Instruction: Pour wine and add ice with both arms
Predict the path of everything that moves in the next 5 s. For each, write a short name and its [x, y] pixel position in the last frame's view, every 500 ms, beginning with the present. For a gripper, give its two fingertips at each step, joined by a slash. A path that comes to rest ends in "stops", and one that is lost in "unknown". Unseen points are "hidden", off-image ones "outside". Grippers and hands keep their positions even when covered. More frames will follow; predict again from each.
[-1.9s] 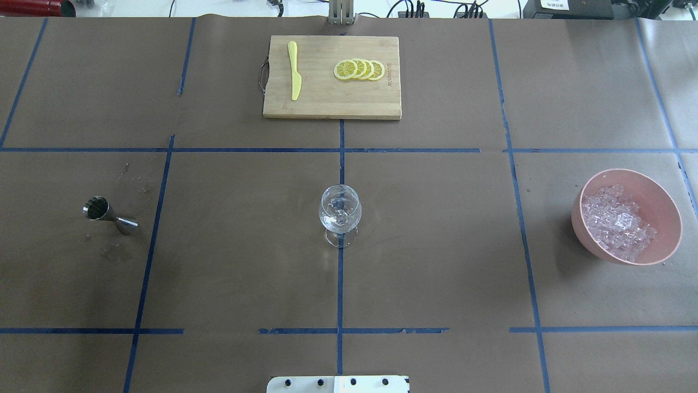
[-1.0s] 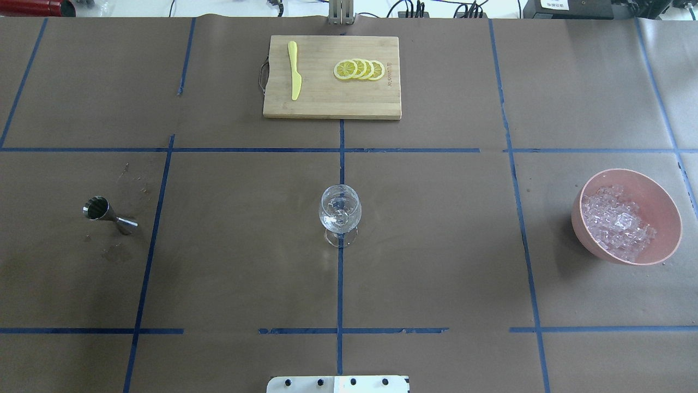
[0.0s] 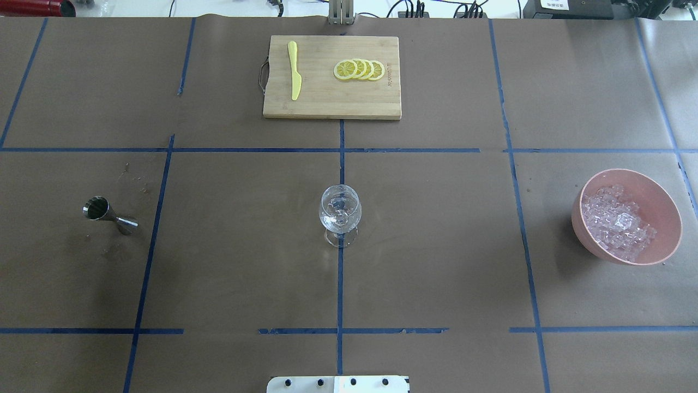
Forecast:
robot's left gripper: outside outside/[33, 186] [12, 214]/[51, 225] [45, 238]/[83, 247] [65, 240]/[104, 249] [90, 236]/[130, 243] [93, 232]/[133, 238] [87, 221]/[129, 226] [91, 214]/[131, 218] [95, 211]/[128, 214] [103, 210]/[123, 212]

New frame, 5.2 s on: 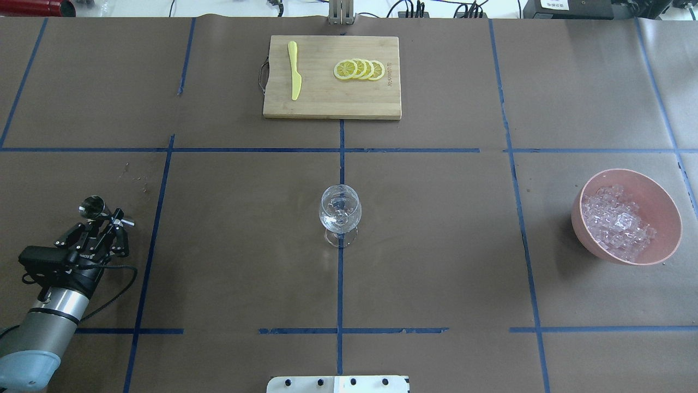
steel jigger: [105, 214] [105, 213] [113, 210] [161, 199] [214, 186] [265, 188] [298, 181] [305, 183] [311, 180] [316, 177] [320, 174]
robot's left gripper: [105, 210]/[122, 212] [111, 209]/[120, 210] [119, 206]/[128, 207] [171, 194]/[181, 196] [221, 181]/[231, 184] [272, 189]/[281, 194] [295, 185]/[303, 192] [298, 182]/[304, 191] [299, 177]/[304, 187] [307, 174]/[311, 184] [301, 167]/[304, 177]

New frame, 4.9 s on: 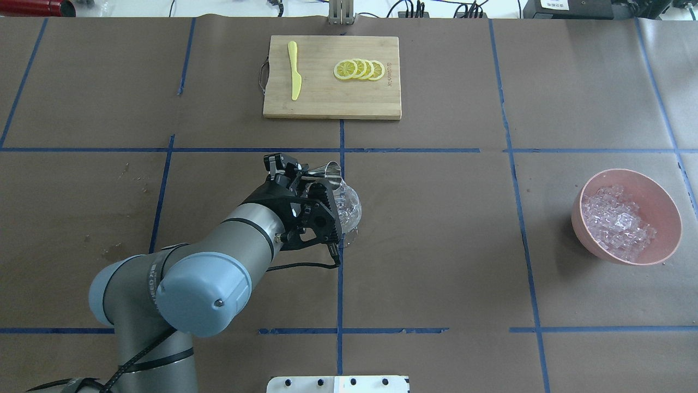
steel jigger: [321, 175] [316, 171] [312, 167] [308, 163] [305, 159] [249, 160] [146, 182] [81, 191] [69, 201] [73, 211] [80, 209]
robot's left gripper: [303, 169]/[306, 179] [299, 163]/[300, 173] [295, 158]/[294, 168] [297, 155]/[297, 166] [289, 150]/[292, 161] [243, 160]/[251, 169] [155, 181]/[164, 187] [88, 190]/[97, 194] [76, 202]/[85, 204] [81, 211]/[90, 213] [87, 206]/[95, 208]
robot's right gripper: outside outside outside outside outside [681, 137]/outside [637, 142]/[676, 146] [630, 144]/[669, 148] [631, 146]/[670, 150] stops

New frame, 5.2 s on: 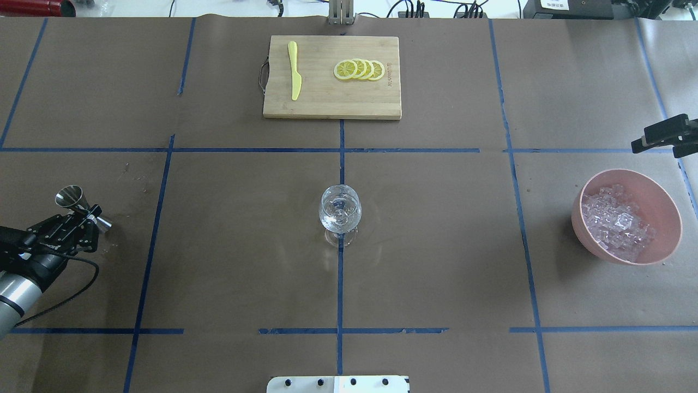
robot's left gripper: [91, 206]/[99, 208] [100, 209]/[109, 211] [97, 208]/[112, 213] [87, 212]/[114, 220] [70, 232]/[104, 248] [28, 255]/[60, 275] outside/[16, 253] outside outside stops
robot's right gripper: [633, 149]/[671, 154] [633, 149]/[671, 154] [633, 149]/[671, 153] [633, 149]/[671, 153] [633, 150]/[672, 154] [637, 152]/[675, 157] [639, 174]/[678, 177] [625, 201]/[667, 205] [613, 210]/[655, 221] [603, 220]/[644, 232] [607, 223]/[634, 231]

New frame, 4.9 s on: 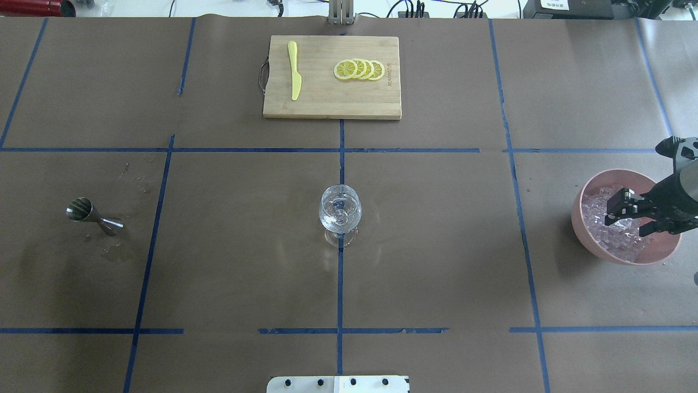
clear ice cube: [623, 222] [621, 220] [608, 196] [508, 170] [381, 193] [345, 197] [343, 202] stops
robot's right gripper: [605, 222]/[639, 233] [613, 223]/[624, 226] [605, 191]/[616, 195] [496, 168]/[507, 174] [367, 189]/[378, 196] [337, 191]/[349, 199] [329, 188]/[354, 204] [360, 165]/[397, 191] [500, 129]/[544, 150] [654, 109]/outside outside

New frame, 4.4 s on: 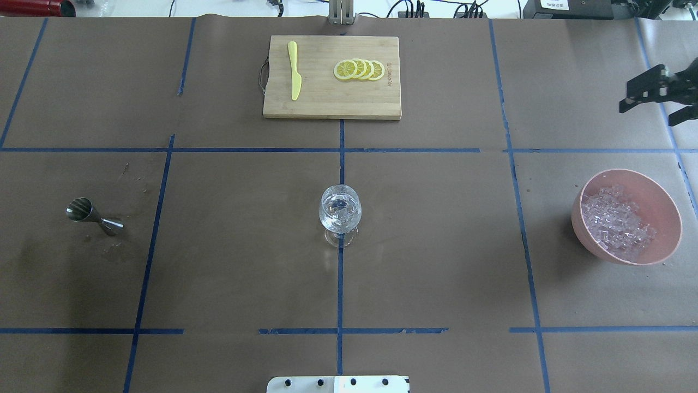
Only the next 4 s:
robot's right gripper: [617, 111]/[662, 123] outside outside outside outside outside outside outside outside

